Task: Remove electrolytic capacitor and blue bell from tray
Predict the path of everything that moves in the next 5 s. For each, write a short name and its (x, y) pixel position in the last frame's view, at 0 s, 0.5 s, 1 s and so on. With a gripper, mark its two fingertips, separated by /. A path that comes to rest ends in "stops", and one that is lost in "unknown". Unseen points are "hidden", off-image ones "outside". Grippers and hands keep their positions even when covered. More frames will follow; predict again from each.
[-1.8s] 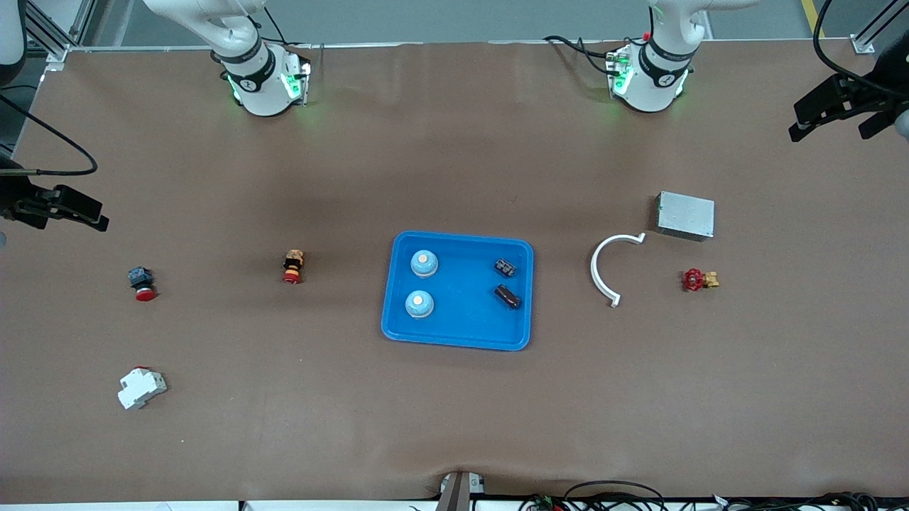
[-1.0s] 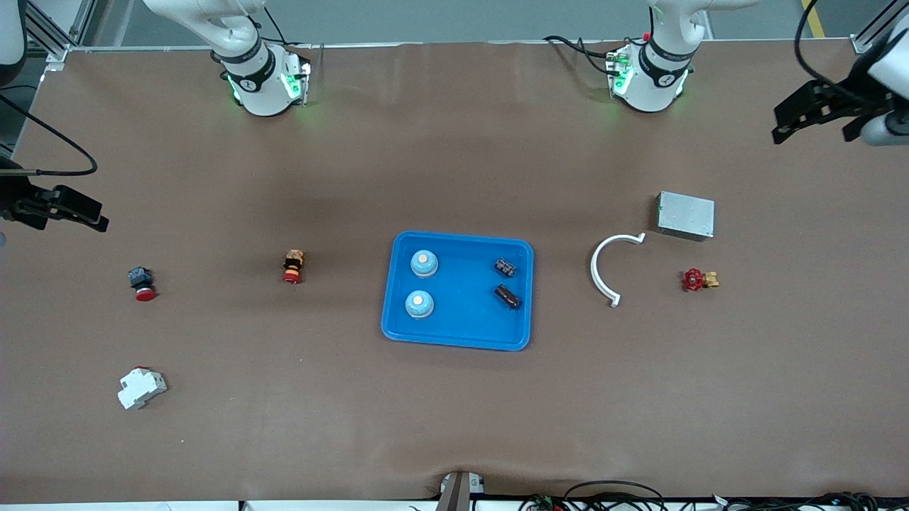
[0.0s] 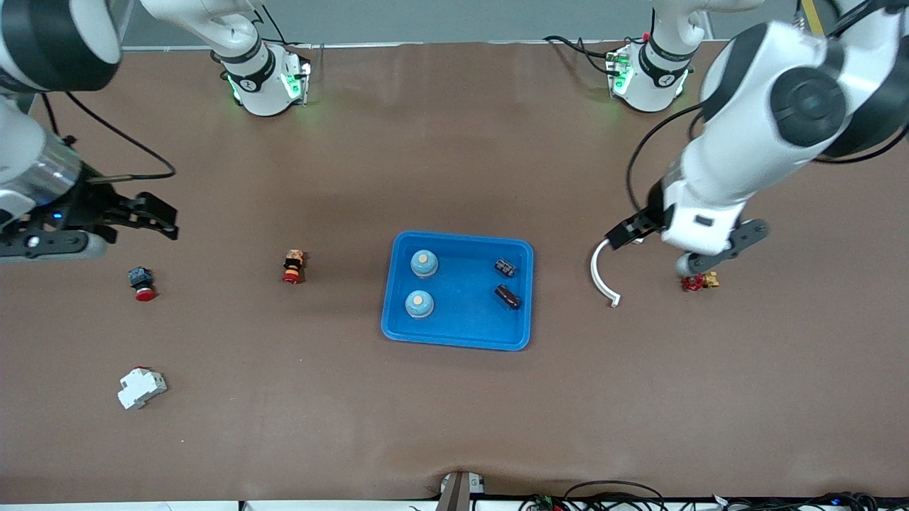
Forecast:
long dark brown capacitor: (507, 295) (507, 295) (507, 295) (507, 295) (507, 295) (507, 295) (507, 295) (507, 297) (559, 297) (644, 294) (651, 287)
robot's left gripper: (615, 244)/(658, 220) (563, 275)/(595, 243) (546, 295)/(569, 259) (536, 297)/(552, 260) (513, 301)/(523, 272) (501, 301)/(510, 280) (502, 307)/(512, 288) (500, 310)/(505, 300) (541, 314)/(548, 303) (647, 304)/(654, 294) (643, 284)/(650, 275)
robot's right gripper: (119, 238)/(175, 235) (241, 232)/(292, 235) (297, 254)/(343, 261) (346, 259)/(388, 266) (377, 262)/(418, 265) (390, 266)/(429, 269) (394, 265)/(432, 266) (402, 266)/(439, 266) (406, 263)/(442, 263) stops

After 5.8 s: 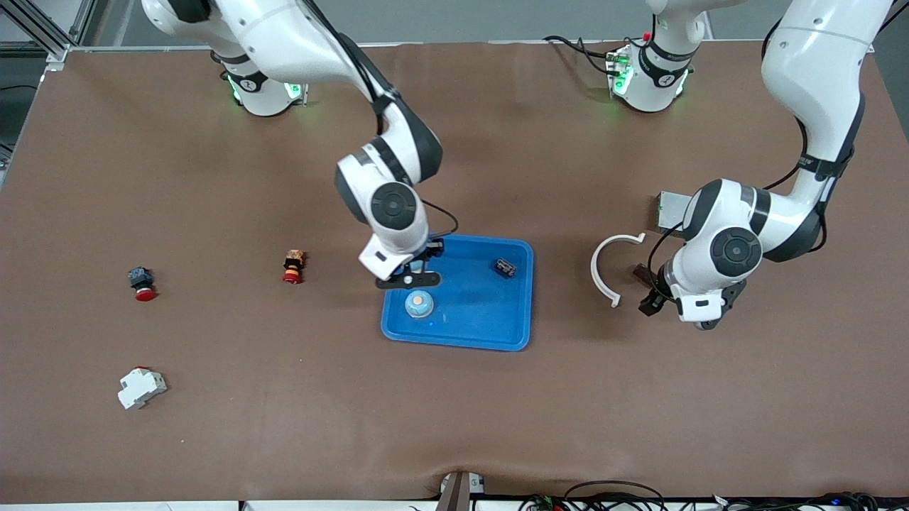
light blue bell: (418, 261) (332, 251) (257, 254) (205, 271) (211, 280) (222, 281) (224, 286) stops
robot's left gripper: (645, 303)/(667, 274) (613, 310)/(637, 276) (537, 299)/(560, 266) (498, 287)/(523, 257) (489, 286)/(515, 258) (483, 280)/(509, 254) (489, 280)/(511, 256) (493, 277)/(508, 258) (497, 273)/(504, 263) (507, 285)/(515, 275) (597, 298)/(608, 288)
robot's right gripper: (400, 258)/(426, 257) (315, 245)/(345, 237) (237, 249)/(268, 235) (183, 278)/(210, 261) (195, 286)/(220, 269) (207, 286)/(230, 270) (209, 293)/(231, 278) (213, 295)/(234, 280) (215, 297)/(236, 282) (205, 294)/(237, 272) (209, 278)/(245, 261)

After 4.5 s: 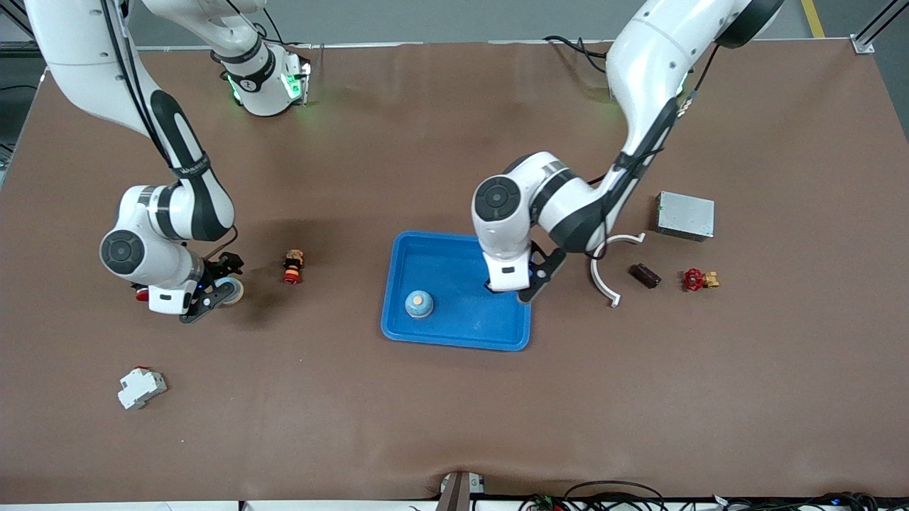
short black capacitor: hidden hidden (720, 290) (724, 290) (731, 292) (738, 293) stops
robot's left gripper: (506, 285)/(514, 275) (595, 298)/(606, 287) (690, 291)/(703, 283) (751, 297)/(766, 293) (742, 301)/(756, 299) (742, 299)/(757, 296) (745, 311)/(785, 304) (739, 316)/(784, 305) (764, 281)/(819, 267) (766, 253)/(823, 238) (808, 189)/(871, 179)
robot's right gripper: (205, 294)/(237, 272) (208, 278)/(244, 261) (269, 257)/(310, 255) (333, 251)/(374, 258) (377, 277)/(415, 285) (391, 289)/(430, 293) (392, 299)/(430, 299) (394, 305)/(432, 304) (394, 307)/(432, 306) (396, 304)/(433, 303) (400, 302)/(437, 300)

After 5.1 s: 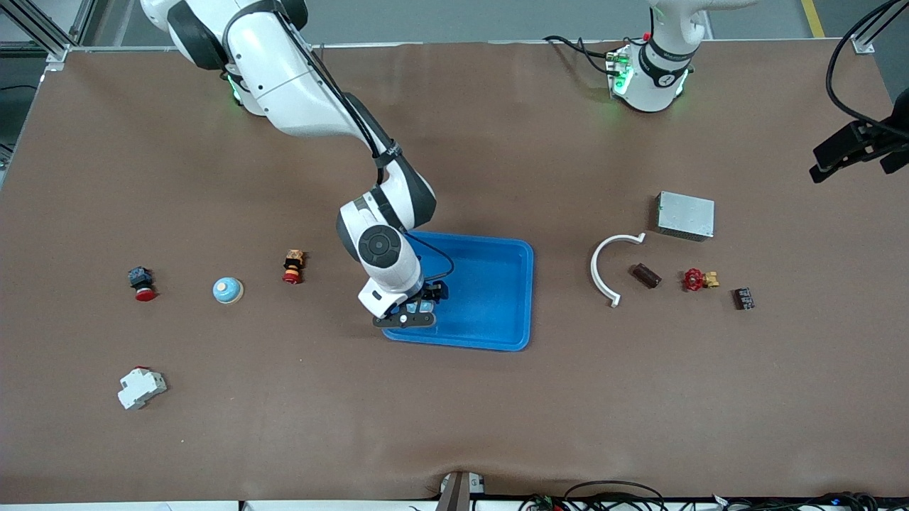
light blue bell: (419, 304) (419, 304) (419, 303) (382, 298) (338, 293) (323, 286) (325, 277) stops
robot's left gripper: (816, 178)/(880, 169) (814, 161)/(880, 156) (802, 156)/(868, 153) (786, 154)/(851, 153) (787, 153)/(853, 152) stops
robot's right gripper: (400, 302)/(436, 300) (406, 303)/(432, 302) (407, 302)/(432, 300) (381, 293)/(408, 286) (322, 297)/(348, 284) (307, 289)/(330, 275) (307, 278)/(329, 264) stops

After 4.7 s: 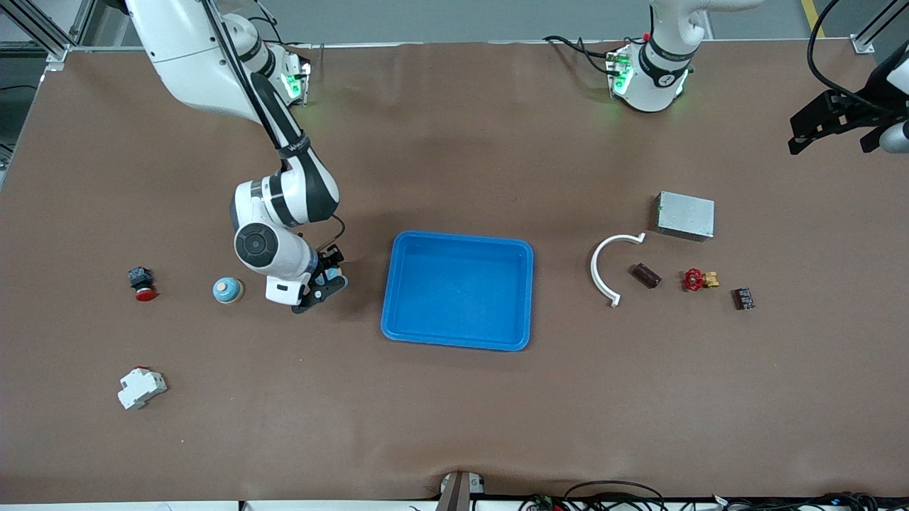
robot's right gripper: (313, 278)/(334, 265) (307, 281)/(337, 262) (301, 267)/(335, 249) (285, 235)/(324, 221) (223, 195)/(268, 183) (144, 186)/(194, 182) (87, 189)/(139, 191) (59, 188)/(110, 194) (58, 190)/(107, 195) (82, 202)/(131, 205) (84, 203)/(133, 205)

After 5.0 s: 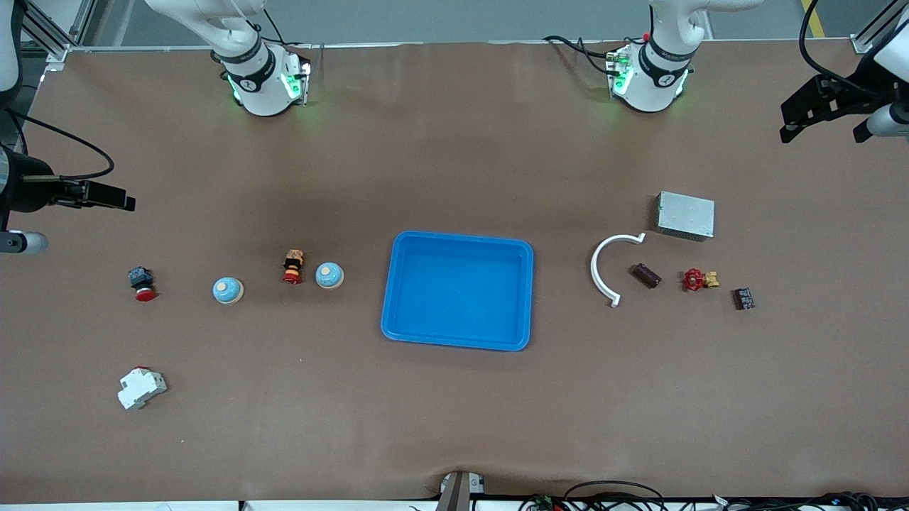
robot's left gripper: (784, 139)/(851, 139) (785, 140)/(852, 139) (788, 140)/(856, 139) (791, 140)/(858, 139) (793, 138)/(860, 136) (794, 137)/(862, 135) (803, 137)/(871, 135) (803, 137)/(871, 135) (804, 135)/(872, 132) (804, 125)/(872, 122) (797, 117)/(863, 115)
robot's right gripper: (84, 203)/(133, 205) (67, 205)/(117, 209) (60, 209)/(111, 213) (59, 213)/(108, 218) (63, 219)/(112, 224) (64, 219)/(113, 224) (63, 222)/(112, 226) (38, 231)/(91, 236) (37, 227)/(92, 231) (28, 223)/(84, 227) (25, 224)/(82, 228)

